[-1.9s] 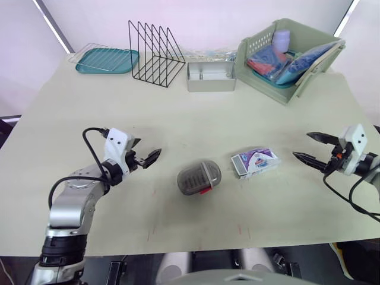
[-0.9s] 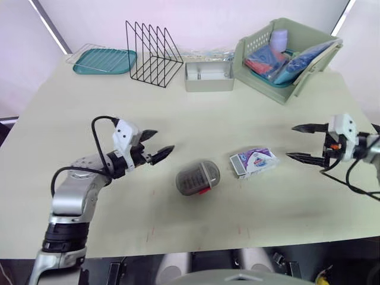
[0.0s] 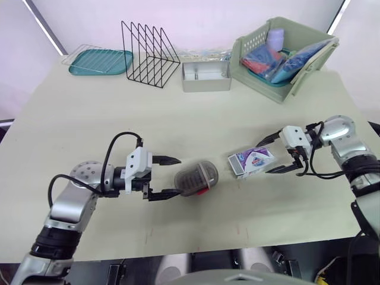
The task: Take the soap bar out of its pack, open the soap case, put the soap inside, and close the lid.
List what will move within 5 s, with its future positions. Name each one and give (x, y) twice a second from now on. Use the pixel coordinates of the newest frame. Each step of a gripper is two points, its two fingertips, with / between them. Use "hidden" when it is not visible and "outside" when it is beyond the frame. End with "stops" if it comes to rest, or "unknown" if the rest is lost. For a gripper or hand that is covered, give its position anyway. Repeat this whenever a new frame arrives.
purple and white soap pack: (252, 162) (248, 161) (257, 166) (261, 169) (262, 162) (279, 160) (298, 138) (306, 126) (300, 131) stops
green soap bar: hidden (237, 163) (243, 168) (246, 170) stops
right gripper: (256, 147)/(265, 172) (263, 150)/(265, 157) (276, 156)/(277, 164) (282, 160)/(282, 167) (284, 154)/(285, 160) (302, 153)/(302, 159) (315, 141)/(314, 146) (317, 136)/(314, 140) (319, 131)/(299, 137) (297, 148)/(291, 174) (279, 159)/(282, 190)

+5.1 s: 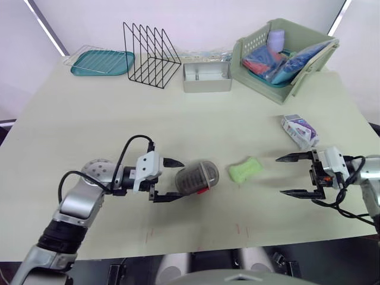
translucent gray soap case body with red tag: (192, 179) (192, 178) (192, 177) (191, 175) (200, 160) (204, 156) (206, 156) (206, 157) (206, 160) stops
translucent gray soap case lid: (210, 173) (210, 173) (211, 173) (210, 172) (221, 155) (225, 151) (228, 151) (242, 148) (259, 145) (271, 143) (262, 141)
ribbed gray soap case tray: (195, 180) (195, 179) (195, 178) (195, 176) (204, 160) (208, 156) (210, 156) (211, 157) (210, 159) stops
left gripper: (185, 166)/(186, 194) (191, 167)/(194, 194) (191, 166)/(194, 193) (191, 165)/(194, 190) (198, 148)/(203, 175) (202, 143)/(207, 171) (204, 143)/(209, 171) (204, 145)/(209, 173) (203, 147)/(208, 175) (202, 149)/(208, 177) (201, 150)/(207, 177)
right gripper: (275, 160)/(280, 191) (275, 161)/(278, 192) (275, 162)/(278, 192) (272, 158)/(276, 188) (243, 152)/(241, 162) (231, 151)/(228, 153) (226, 152)/(223, 150) (237, 149)/(235, 147) (254, 146)/(252, 145) (266, 143)/(264, 142) (262, 139)/(259, 137)

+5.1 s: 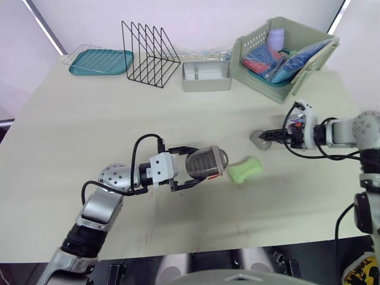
translucent gray soap case body with red tag: (204, 162) (201, 164) (199, 166) (200, 167) (200, 168) (191, 168) (178, 167) (175, 169) stops
left gripper: (201, 150)/(207, 178) (198, 152)/(202, 179) (197, 154)/(200, 180) (199, 155)/(200, 180) (201, 157)/(200, 180) (192, 156)/(190, 179) (179, 154)/(176, 178) (175, 151)/(173, 180) (173, 152)/(177, 184) (155, 167)/(163, 196) (154, 171)/(160, 202)
right gripper: (261, 138)/(258, 137) (265, 153)/(262, 173) (266, 164)/(264, 196) (266, 167)/(263, 199) (266, 171)/(262, 201) (265, 172)/(261, 202) (266, 173)/(262, 202) (266, 169)/(264, 199) (257, 151)/(260, 181) (238, 158)/(250, 184) (237, 163)/(246, 179)

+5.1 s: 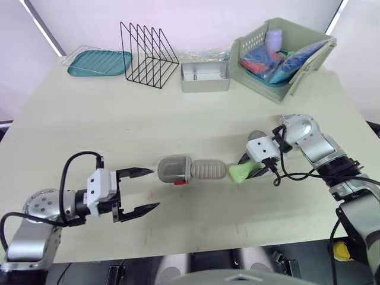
green soap bar: (245, 170) (229, 167) (209, 164) (209, 169) (210, 169) (209, 169) (209, 169) (210, 169) stops
left gripper: (154, 172)/(160, 203) (153, 169)/(161, 199) (151, 166)/(161, 195) (153, 162)/(162, 190) (162, 153)/(167, 182) (172, 154)/(170, 181) (176, 156)/(174, 182) stops
right gripper: (238, 163)/(246, 178) (224, 160)/(228, 176) (207, 156)/(207, 173) (215, 154)/(214, 180) (240, 159)/(237, 188) (246, 170)/(242, 200) (245, 171)/(242, 201) (239, 168)/(236, 198) (228, 162)/(227, 191) (218, 156)/(217, 185) (216, 157)/(214, 182)

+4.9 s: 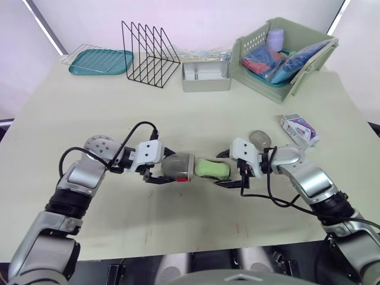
green soap bar: (213, 169) (213, 167) (213, 170) (213, 169) (213, 167) (213, 166) (212, 165) (204, 165) (204, 163) (204, 164) (208, 162)
translucent gray soap case body with red tag: (178, 167) (178, 167) (178, 167) (184, 167) (190, 166) (196, 166) (200, 165) (201, 165) (201, 164) (201, 164) (204, 162)
ribbed gray soap case tray: (213, 170) (213, 169) (213, 172) (213, 170) (213, 169) (213, 167) (212, 167) (205, 166) (205, 164) (205, 164) (209, 163)
left gripper: (178, 156)/(176, 180) (178, 156)/(176, 180) (178, 155)/(177, 180) (184, 155)/(183, 180) (190, 155)/(189, 179) (196, 154)/(195, 179) (199, 153)/(199, 178) (200, 153)/(200, 178) (200, 152)/(201, 178) (200, 152)/(201, 178) (203, 150)/(204, 176)
right gripper: (216, 157)/(214, 183) (216, 160)/(214, 179) (217, 162)/(215, 182) (217, 161)/(215, 180) (217, 159)/(215, 178) (218, 157)/(217, 178) (226, 155)/(224, 182) (232, 157)/(231, 172) (222, 163)/(221, 169) (228, 166)/(227, 180) (232, 174)/(229, 186)

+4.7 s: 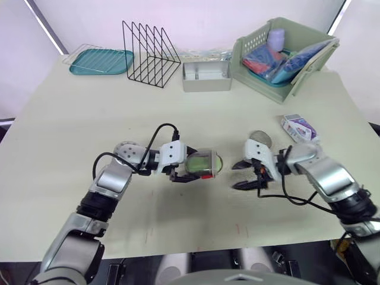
green soap bar: (204, 164) (210, 160) (213, 159) (215, 158) (214, 158) (214, 158) (218, 155) (239, 148) (243, 155) (239, 160) (237, 160)
translucent gray soap case body with red tag: (201, 164) (207, 161) (209, 160) (211, 159) (211, 159) (211, 158) (214, 156) (235, 149) (238, 157) (235, 163) (234, 163)
ribbed gray soap case tray: (205, 164) (211, 162) (213, 161) (215, 160) (215, 159) (215, 159) (219, 156) (239, 148) (243, 156) (239, 160) (237, 160)
left gripper: (200, 152)/(201, 178) (205, 149)/(206, 175) (207, 148)/(209, 174) (210, 147)/(212, 173) (209, 146)/(211, 174) (209, 145)/(211, 174) (208, 144)/(210, 174) (208, 144)/(211, 171) (217, 143)/(220, 171) (228, 143)/(232, 171) (238, 146)/(241, 171)
right gripper: (232, 168)/(232, 187) (232, 178)/(227, 186) (223, 170)/(218, 173) (215, 164)/(210, 162) (214, 165)/(209, 163) (214, 165)/(209, 164) (218, 164)/(213, 164) (240, 156)/(238, 161) (246, 157)/(246, 168) (242, 159)/(245, 171) (240, 159)/(243, 171)

